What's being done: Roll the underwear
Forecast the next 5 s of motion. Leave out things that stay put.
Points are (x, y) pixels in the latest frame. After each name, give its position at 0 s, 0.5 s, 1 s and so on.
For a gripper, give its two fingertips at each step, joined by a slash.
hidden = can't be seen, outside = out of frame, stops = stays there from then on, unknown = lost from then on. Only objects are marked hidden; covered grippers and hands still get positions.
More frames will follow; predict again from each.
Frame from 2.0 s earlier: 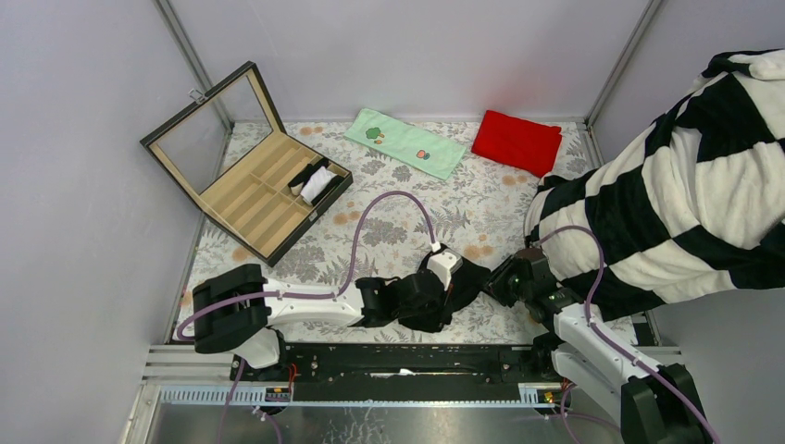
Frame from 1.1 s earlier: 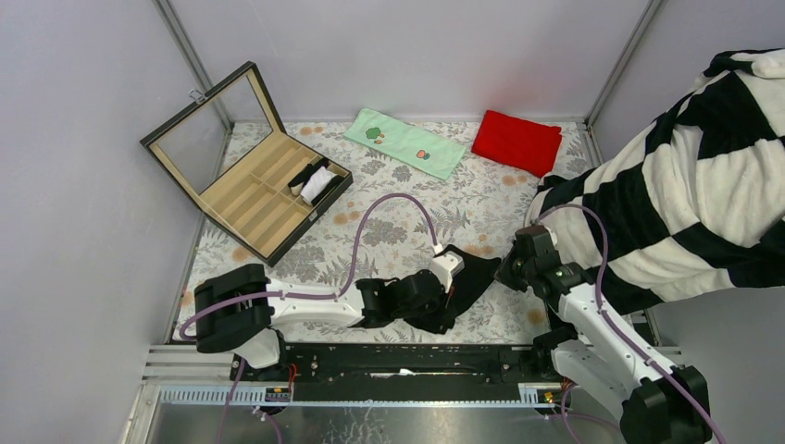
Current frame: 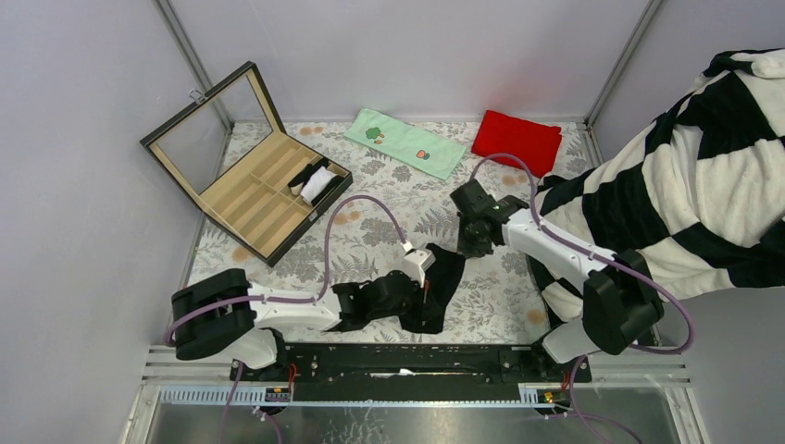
black underwear: (433, 287) (424, 288) (416, 290) (411, 293) (407, 297) (404, 300) (400, 303) (396, 300) (392, 292) (393, 287) (396, 283)
robot's left gripper: (442, 310)/(442, 310) (430, 306)/(430, 306) (421, 311)/(421, 311) (414, 316)/(414, 316) (412, 319)/(412, 319) (412, 319)/(412, 319) (408, 320)/(408, 320) (390, 321)/(390, 321) (380, 313)/(380, 313) (361, 306)/(368, 305) (356, 293)/(371, 291)
robot's right gripper: (465, 256)/(465, 256) (457, 253)/(457, 253) (436, 250)/(436, 250) (421, 252)/(421, 252) (407, 258)/(407, 258) (394, 265)/(394, 265) (386, 275)/(393, 273) (384, 266)/(397, 265) (385, 261)/(401, 261) (386, 255)/(406, 254) (387, 254)/(410, 254)

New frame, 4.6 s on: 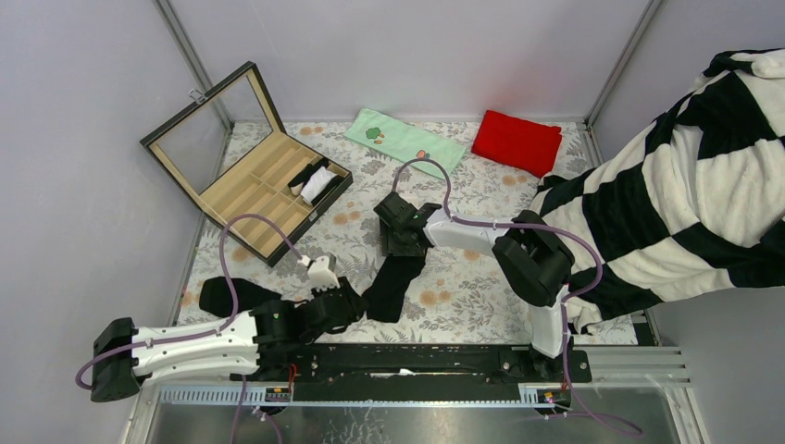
robot's left gripper: (358, 303)/(367, 302) (355, 292)/(370, 291) (382, 287)/(386, 288) (405, 297)/(405, 297) (403, 297)/(403, 297) (395, 325)/(395, 325) (404, 316)/(404, 316) (397, 292)/(397, 292) (404, 314)/(404, 314) (403, 329)/(403, 329) (400, 317)/(400, 317)
robot's right gripper: (387, 253)/(408, 253) (387, 254)/(412, 253) (405, 241)/(415, 240) (421, 252)/(421, 252) (417, 249)/(417, 249) (416, 248)/(416, 248) (416, 248)/(416, 248) (416, 248)/(416, 248) (416, 248)/(416, 248) (417, 249)/(417, 249) (419, 230)/(420, 230)

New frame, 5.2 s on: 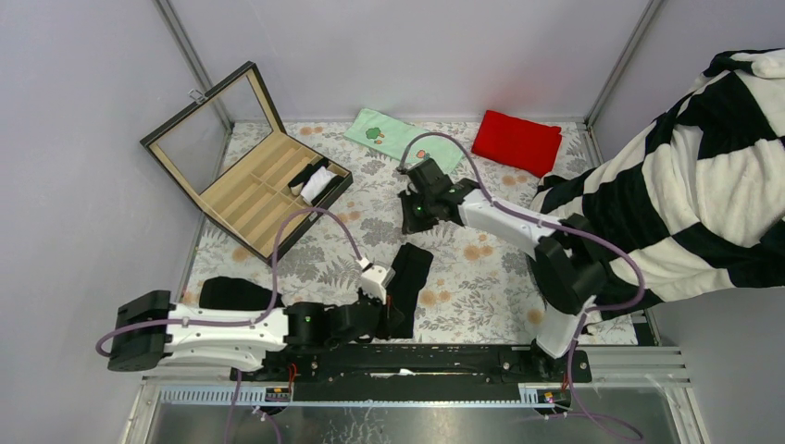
black underwear: (404, 291) (406, 290) (412, 290) (430, 283) (438, 280) (437, 280) (437, 280) (432, 280) stops
robot's left gripper: (403, 317)/(403, 317) (430, 334)/(430, 334) (399, 335)/(399, 335) (384, 298)/(384, 298) (407, 243)/(407, 243) (391, 248)/(391, 248) (404, 268)/(412, 268) (408, 264)/(416, 265) (422, 247)/(424, 247) (431, 267)/(431, 267) (427, 255)/(427, 255)
robot's right gripper: (403, 232)/(403, 232) (392, 254)/(392, 254) (413, 253)/(413, 253) (449, 268)/(449, 268) (461, 285)/(461, 285) (459, 275)/(486, 277) (444, 295)/(471, 296) (456, 305)/(457, 305) (437, 305)/(437, 305) stops

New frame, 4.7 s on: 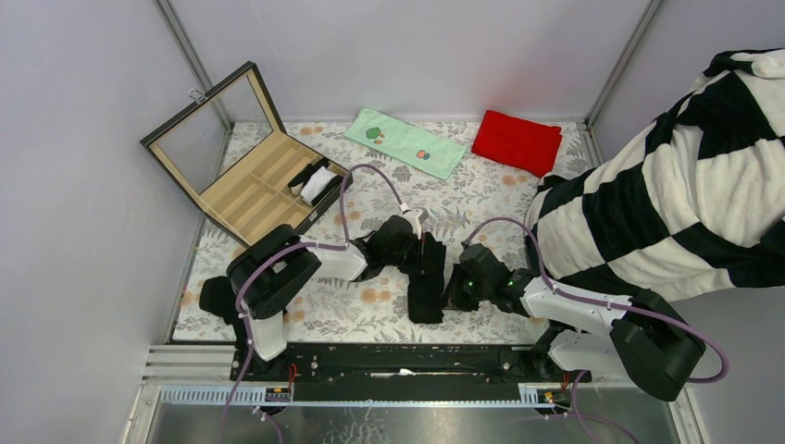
black underwear: (427, 278) (426, 279) (425, 279) (424, 280) (421, 275) (417, 270) (415, 269) (414, 266) stops
robot's left gripper: (433, 265)/(433, 265) (423, 248)/(423, 248) (417, 220)/(421, 220) (383, 276)/(393, 275) (391, 307)/(402, 304) (396, 300)/(409, 295) (397, 302)/(405, 298) (401, 301)/(403, 300) (396, 294)/(398, 293) stops
robot's right gripper: (438, 305)/(438, 305) (439, 307)/(439, 307) (431, 287)/(449, 290) (434, 306)/(458, 309) (429, 310)/(436, 312) (421, 299)/(423, 300) (416, 296)/(419, 297) (417, 291)/(436, 296) (421, 252)/(442, 233) (433, 307)/(424, 280) (436, 304)/(420, 285)

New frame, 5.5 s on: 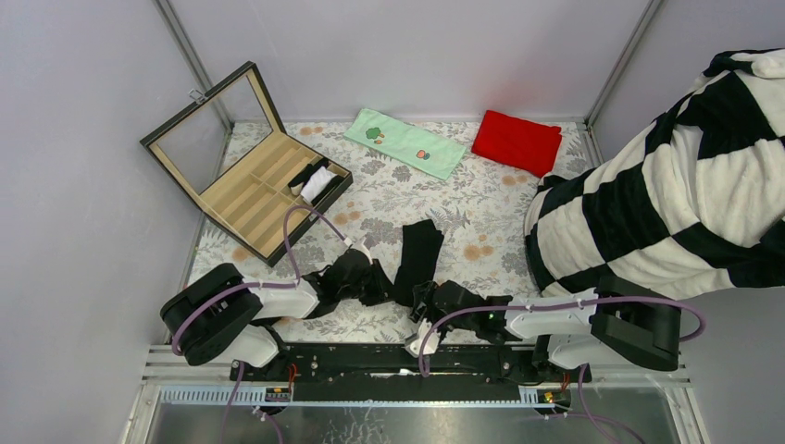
black underwear: (417, 264) (417, 264) (415, 269) (417, 270) (421, 271) (426, 272) (430, 273) (432, 268) (430, 259) stops
robot's left gripper: (400, 294)/(402, 294) (392, 294)/(399, 291) (382, 273)/(398, 268) (400, 274)/(409, 274) (401, 282)/(406, 282) (399, 280)/(404, 280) (393, 270)/(398, 270) (401, 266)/(408, 267) (403, 266)/(415, 269) (405, 267)/(417, 270) (410, 268)/(420, 273)
robot's right gripper: (425, 301)/(414, 289) (418, 297)/(418, 297) (414, 300)/(414, 300) (415, 302)/(415, 302) (424, 304)/(424, 304) (427, 305)/(427, 305) (435, 301)/(435, 301) (437, 296)/(437, 296) (433, 281)/(433, 281) stops

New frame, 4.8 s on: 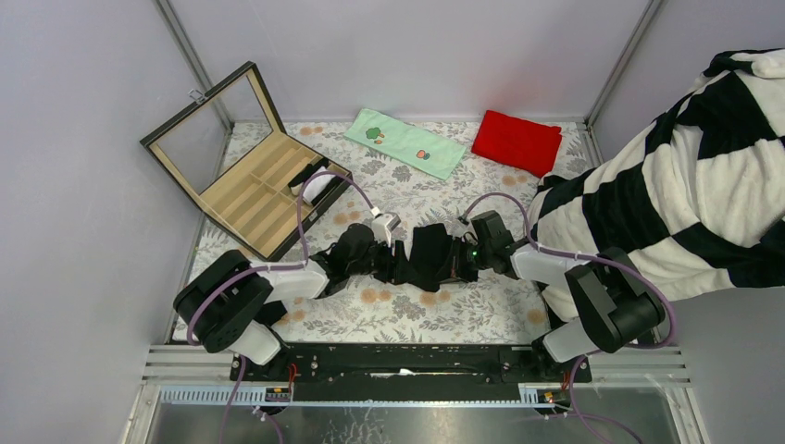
black underwear: (429, 258) (429, 257) (428, 255) (430, 252) (431, 250) (432, 249) (433, 249) (430, 249) (426, 250) (414, 267) (394, 291)
robot's left gripper: (407, 268)/(418, 273) (410, 269)/(420, 274) (417, 266)/(421, 268) (419, 258)/(421, 258) (420, 257)/(421, 258) (421, 257)/(422, 258) (422, 257)/(423, 257) (423, 257)/(424, 257) (416, 256)/(419, 257) (369, 240)/(382, 239) (359, 264)/(372, 263)
robot's right gripper: (435, 280)/(435, 280) (434, 280)/(434, 280) (434, 280)/(434, 280) (433, 275)/(442, 278) (446, 252)/(460, 243) (442, 277)/(441, 254) (439, 295)/(428, 276) (438, 278)/(426, 262) (431, 270)/(431, 270) (410, 294)/(409, 293) (390, 318)/(390, 317)

